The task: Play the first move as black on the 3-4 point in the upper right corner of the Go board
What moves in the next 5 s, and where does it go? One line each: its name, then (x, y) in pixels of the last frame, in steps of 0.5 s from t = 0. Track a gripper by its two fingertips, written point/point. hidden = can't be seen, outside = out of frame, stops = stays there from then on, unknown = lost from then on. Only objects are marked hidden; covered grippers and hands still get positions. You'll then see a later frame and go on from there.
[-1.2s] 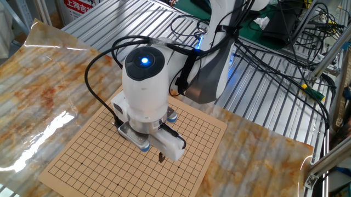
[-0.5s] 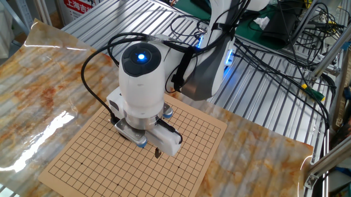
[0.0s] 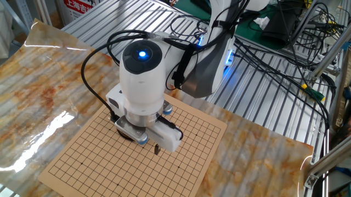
gripper: (132, 135)/(155, 150) (132, 135)/(155, 150) (132, 135)/(155, 150) (132, 135)/(155, 150) (132, 135)/(155, 150) (143, 142)/(143, 142) (143, 142)/(143, 142) (143, 138)/(143, 138) (143, 131)/(143, 131) (141, 119)/(141, 119) (142, 119)/(142, 119)

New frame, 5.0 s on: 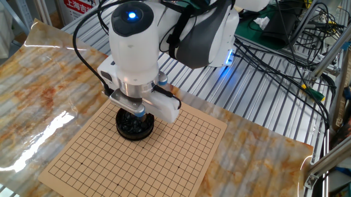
gripper: (142, 119)/(142, 119) (143, 112)/(143, 112) (143, 111)/(143, 111) (143, 111)/(143, 111) (143, 106)/(143, 106) (142, 95)/(142, 95) (143, 83)/(143, 83) (144, 78)/(144, 78) (146, 70)/(146, 70) (150, 69)/(150, 69) (152, 71)/(152, 71)

